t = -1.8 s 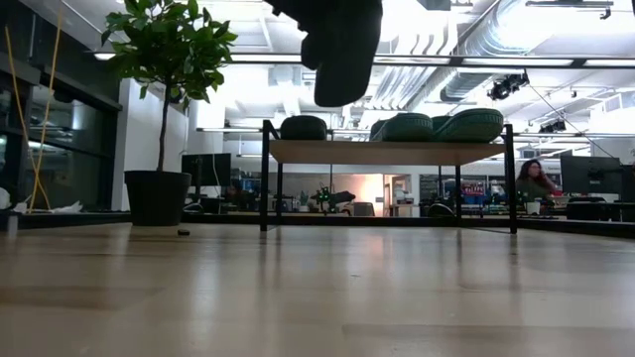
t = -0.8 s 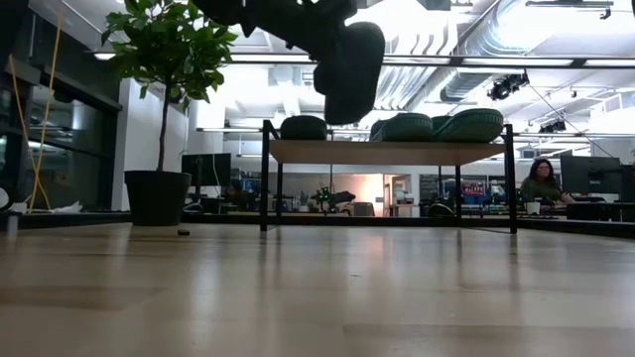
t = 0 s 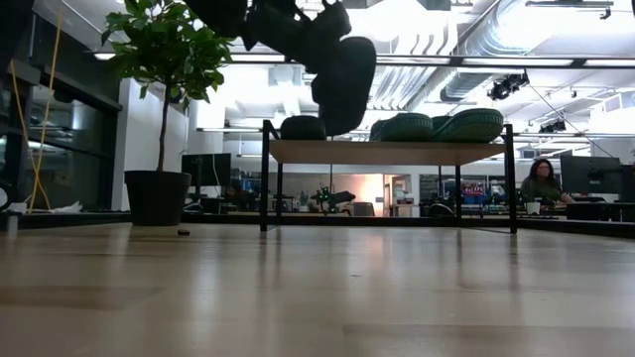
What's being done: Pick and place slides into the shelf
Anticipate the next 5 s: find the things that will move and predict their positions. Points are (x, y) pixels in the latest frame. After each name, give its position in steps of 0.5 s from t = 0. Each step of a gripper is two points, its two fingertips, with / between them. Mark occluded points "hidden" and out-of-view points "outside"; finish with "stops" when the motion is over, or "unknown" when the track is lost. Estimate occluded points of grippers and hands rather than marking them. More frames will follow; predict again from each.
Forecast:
black slide sandal: (344, 85) (345, 88) (346, 94) (347, 102) (344, 106) (344, 109) (344, 114) stops
robot's left gripper: (363, 70)/(364, 76) (361, 73)/(362, 79) (363, 78)/(364, 83) (363, 95)/(363, 100) (360, 102)/(360, 108) (364, 102)/(363, 109) (363, 101)/(362, 120) (377, 85)/(375, 105) (374, 59)/(376, 77) (348, 70)/(355, 85) (353, 85)/(359, 100)

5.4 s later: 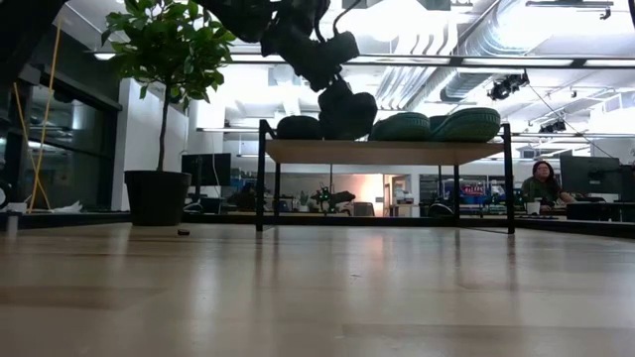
robot's left gripper: (352, 94)/(358, 110) (343, 110)/(345, 126) (354, 82)/(360, 98) (345, 78)/(351, 93) (328, 102)/(332, 115) (333, 124)/(337, 136) (335, 118)/(340, 131) (342, 102)/(348, 115) (353, 97)/(360, 110) (349, 119)/(354, 131) (347, 132)/(351, 144)

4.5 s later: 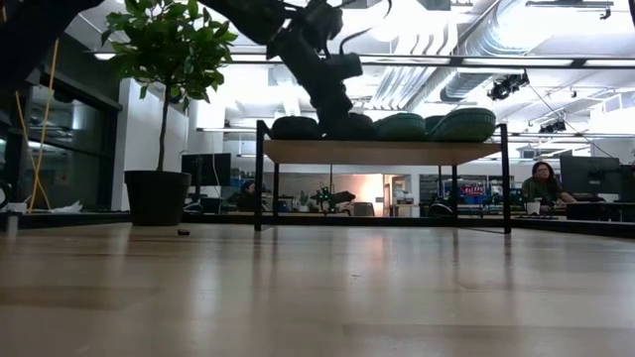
robot's left gripper: (349, 119)/(354, 131) (347, 132)/(351, 144) (348, 126)/(352, 138) (345, 90)/(350, 99) (348, 41)/(355, 41) outside outside outside outside outside outside

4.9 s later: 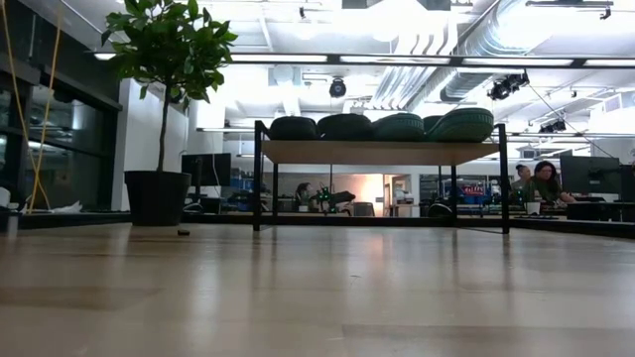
robot's left gripper: outside outside outside outside outside outside outside outside (209, 12)/outside (201, 23)/outside (202, 30)/(183, 6)

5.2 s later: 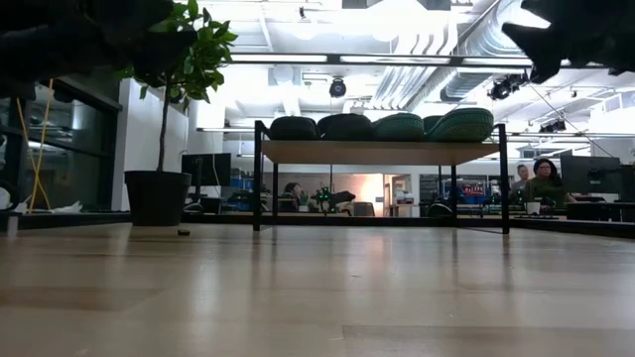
robot's left gripper: (202, 30)/(183, 5) (201, 38)/(182, 15) (201, 39)/(182, 16) (204, 55)/(188, 38) (203, 91)/(187, 81) (189, 97)/(172, 87) (178, 97)/(159, 88) (178, 97)/(158, 88) (178, 95)/(159, 82) (178, 94)/(162, 61) (178, 94)/(162, 61)
robot's right gripper: outside/(505, 21) (534, 3)/(509, 24) (531, 19)/(507, 37) (530, 49)/(505, 63) (522, 69)/(500, 81) stops

